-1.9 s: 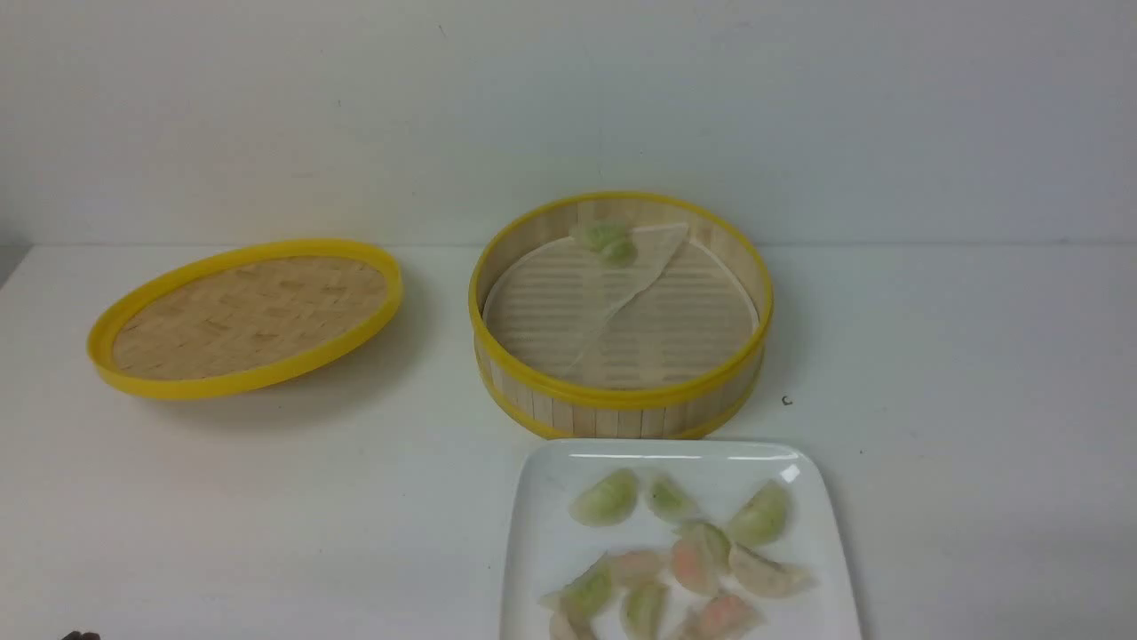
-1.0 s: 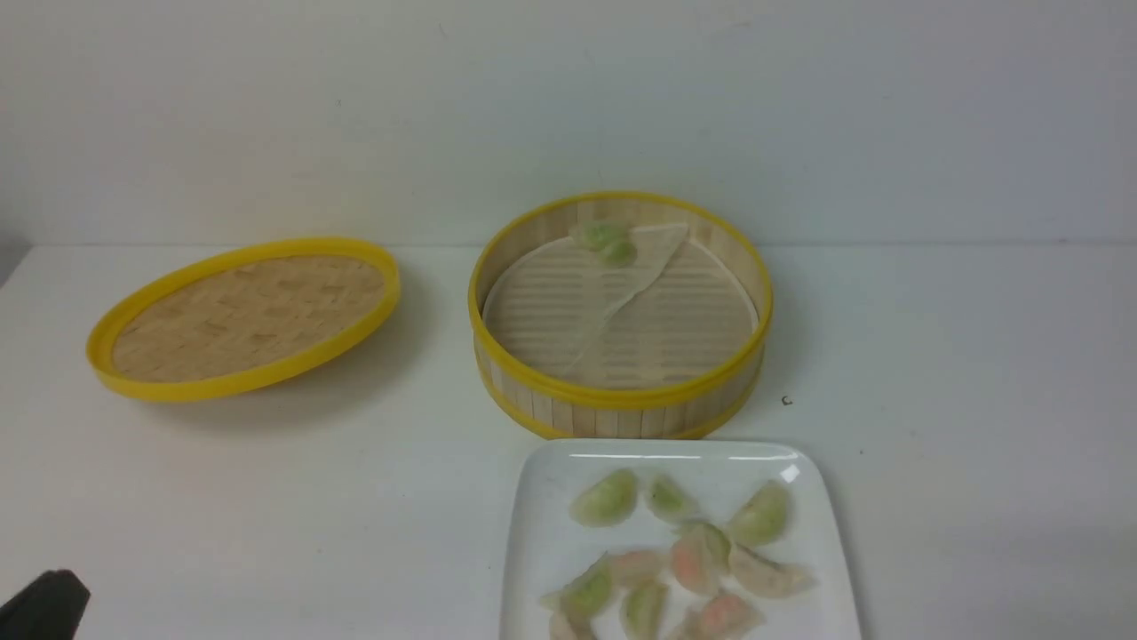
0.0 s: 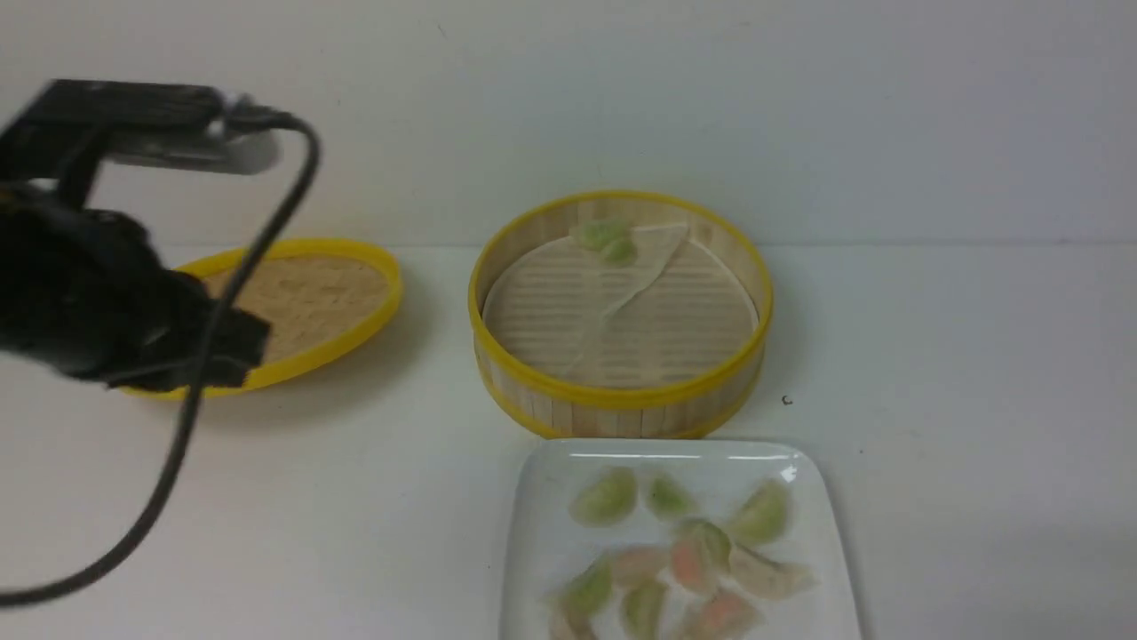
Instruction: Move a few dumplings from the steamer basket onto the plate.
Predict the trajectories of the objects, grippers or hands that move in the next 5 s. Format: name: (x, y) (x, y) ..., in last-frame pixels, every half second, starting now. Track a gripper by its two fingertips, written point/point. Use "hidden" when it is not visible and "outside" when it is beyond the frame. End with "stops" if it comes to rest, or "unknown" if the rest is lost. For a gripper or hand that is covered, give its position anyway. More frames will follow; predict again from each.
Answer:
robot's left gripper: (236, 376)/(236, 376) (522, 250)/(522, 250) (610, 233)/(613, 234) (609, 253)/(634, 292) (602, 258)/(627, 296) (579, 253)/(580, 254) (614, 249)/(621, 257) (614, 248)/(636, 276) (597, 235)/(597, 235) (599, 232)/(614, 252) (607, 243)/(615, 255)

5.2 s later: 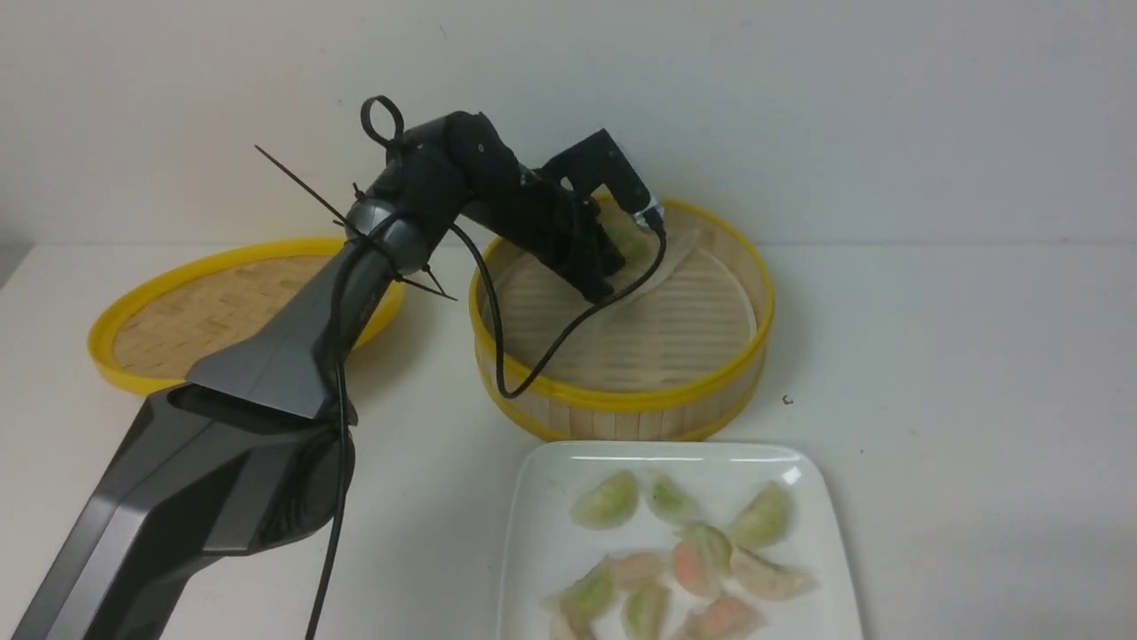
green dumpling: (618, 229) hidden hidden (611, 241) (620, 233) (613, 196) (542, 173) (496, 238) (540, 399) (583, 520) (600, 569)
robot's left gripper: (617, 277)/(618, 278) (620, 248)/(620, 248) (606, 214)/(629, 253) (607, 244)/(624, 273) (615, 266)/(623, 282) (609, 203)/(619, 217) (543, 40)/(563, 44) (497, 234)/(519, 241) (603, 522)/(622, 539) (612, 347)/(630, 357) (606, 248)/(606, 248)

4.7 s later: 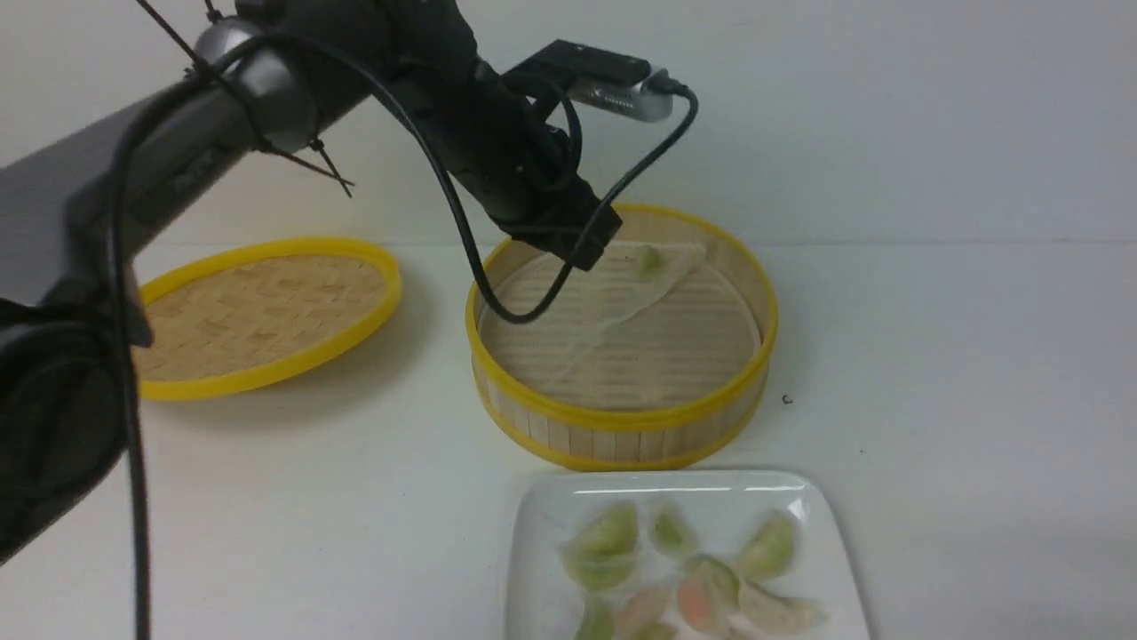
green dumpling: (650, 263) (650, 263) (645, 263) (641, 259) (637, 254) (634, 251) (634, 251) hidden hidden hidden (599, 167)
robot's left gripper: (591, 262)/(592, 262) (616, 253)/(616, 254) (620, 248)/(637, 269) (635, 263)/(644, 296) (643, 283)/(643, 284) (572, 280)/(572, 281) (615, 233)/(622, 240) (624, 226)/(649, 249) (626, 242)/(649, 263) (625, 228)/(633, 234) (589, 169)/(596, 174)

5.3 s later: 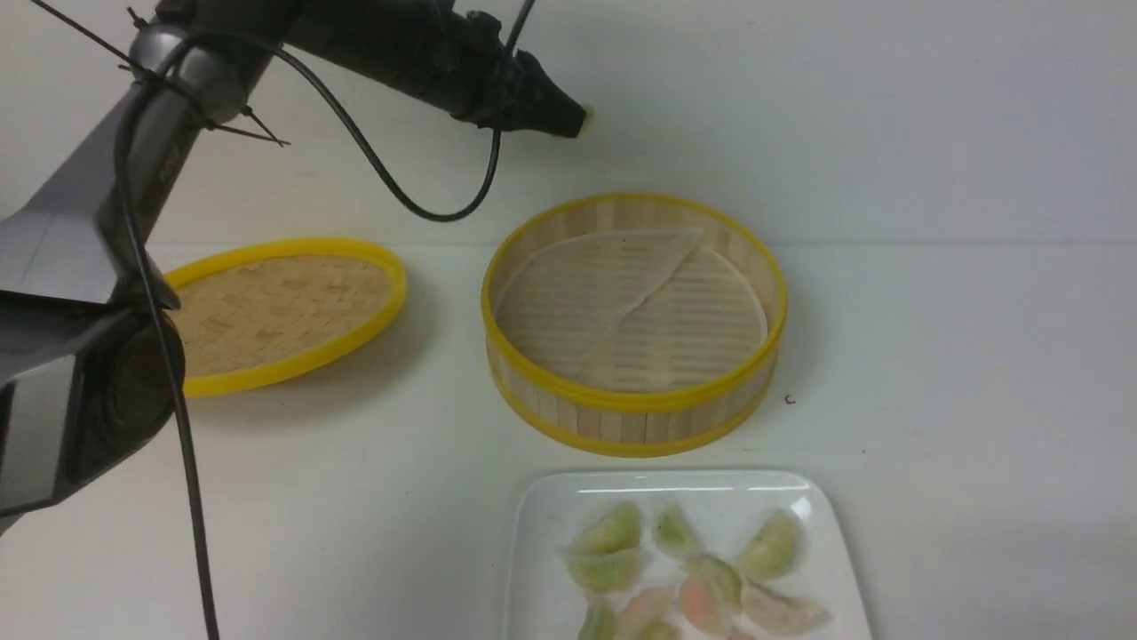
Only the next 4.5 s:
green dumpling: (577, 121) hidden hidden (691, 508) stops
robot's left gripper: (568, 125)/(577, 127) (567, 176)/(580, 179) (690, 495)/(702, 504) (719, 493)/(757, 520) (604, 220)/(605, 221) (271, 276)/(271, 277) (214, 519)/(215, 519) (157, 508)/(158, 508) outside outside

